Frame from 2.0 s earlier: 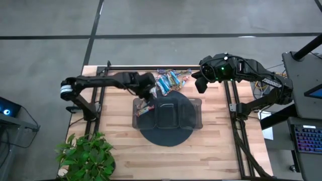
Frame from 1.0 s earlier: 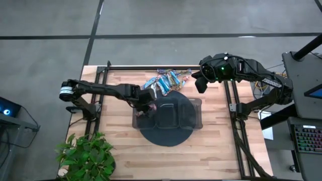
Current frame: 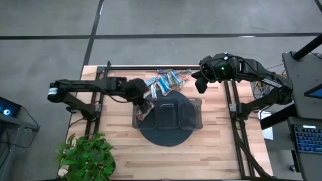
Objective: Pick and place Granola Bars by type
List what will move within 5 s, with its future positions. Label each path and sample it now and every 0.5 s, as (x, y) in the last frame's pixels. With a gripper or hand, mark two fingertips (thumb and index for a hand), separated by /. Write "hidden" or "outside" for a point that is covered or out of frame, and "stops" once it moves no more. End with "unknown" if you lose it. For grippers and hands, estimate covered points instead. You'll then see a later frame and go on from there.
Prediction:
hand on the right: outside outside outside outside outside outside outside (203, 170)/(226, 168) (198, 166)/(219, 163) (196, 166)/(215, 161) (196, 167)/(214, 162)
robot's left gripper: (148, 103)/(151, 106) (138, 82)/(141, 86) (135, 79)/(137, 83) (132, 79)/(135, 83) (131, 76)/(134, 81) stops
robot's right gripper: (191, 75)/(191, 75) (191, 75)/(191, 75) (192, 69)/(192, 69) (191, 62)/(194, 57) (188, 64)/(191, 57) (186, 69)/(187, 63) (184, 74)/(183, 67) (185, 75)/(182, 69) (184, 79)/(181, 74) (185, 82)/(181, 77) (184, 84)/(181, 79)

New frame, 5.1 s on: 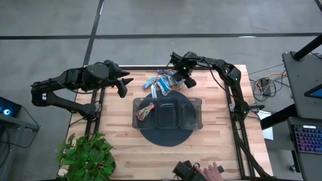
red granola bar: (182, 83) (181, 82) (181, 81) (175, 80) (160, 89) (151, 103) (148, 109) (148, 112) (147, 120) stops
hand on the right: (196, 167)/(214, 162) (200, 169)/(215, 167) (201, 174)/(217, 171) (198, 178)/(216, 178) outside outside outside outside outside outside outside
robot's left gripper: (130, 74)/(133, 78) (130, 74)/(133, 78) (130, 74)/(133, 78) (129, 73)/(133, 78) (129, 73)/(132, 77) (122, 69)/(125, 73) stops
robot's right gripper: (185, 85)/(182, 80) (184, 85)/(183, 80) (185, 83)/(185, 82) (176, 81)/(176, 80) (158, 92)/(157, 91) (146, 106)/(145, 105) (144, 109)/(144, 108) (145, 110)/(144, 109) (144, 112)/(143, 107) (145, 108)/(144, 102) (165, 81)/(165, 79)

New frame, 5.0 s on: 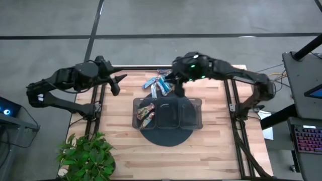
robot's left gripper: (124, 69)/(127, 74) (130, 61)/(132, 66) (142, 52)/(143, 57) (155, 56)/(157, 59) (153, 56)/(156, 59) (160, 65)/(163, 66) (163, 70)/(166, 71) (160, 73)/(163, 74) (159, 72)/(165, 73) (159, 71)/(165, 72) (165, 71)/(168, 75)
robot's right gripper: (165, 81)/(165, 79) (186, 70)/(186, 70) (188, 74)/(188, 74) (191, 75)/(191, 75) (194, 76)/(194, 76) (195, 77)/(195, 77) (196, 78)/(196, 78) stops

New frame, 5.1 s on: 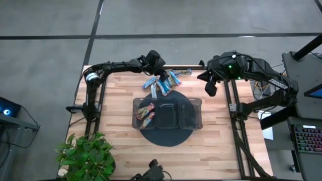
robot's left gripper: (166, 72)/(169, 76) (162, 73)/(164, 79) (161, 71)/(163, 77) (163, 73)/(164, 79) (163, 70)/(165, 76) (162, 75)/(164, 81) (162, 76)/(163, 82) (163, 73)/(164, 79) (165, 73)/(166, 80) stops

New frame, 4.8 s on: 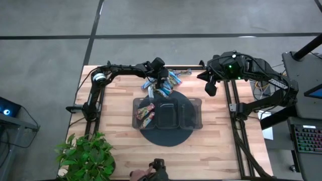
robot's left gripper: (165, 74)/(166, 80) (166, 74)/(167, 79) (163, 75)/(164, 80) (162, 76)/(163, 81) (167, 75)/(168, 80) (174, 65)/(175, 70) (169, 65)/(171, 70) (161, 69)/(163, 73) (159, 74)/(161, 78) (161, 75)/(164, 79) (162, 73)/(165, 76)

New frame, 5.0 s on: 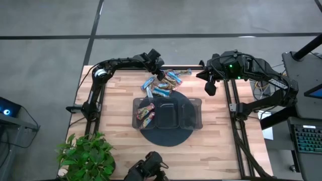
robot's left gripper: (162, 73)/(165, 76) (164, 75)/(166, 78) (164, 76)/(167, 78) (166, 75)/(168, 77) (168, 75)/(170, 77) (172, 77)/(173, 78) (172, 76)/(174, 78) (166, 74)/(168, 77) (168, 73)/(170, 76) (164, 59)/(166, 63) (153, 62)/(155, 67)
robot's right gripper: (196, 76)/(196, 76) (196, 76)/(196, 76) (196, 76)/(196, 76) (196, 76)/(196, 76) (196, 76)/(196, 76) (196, 76)/(196, 76) (196, 76)/(196, 76) (196, 76)/(196, 76) (196, 75)/(196, 75) (189, 79)/(190, 76) (180, 76)/(184, 70)

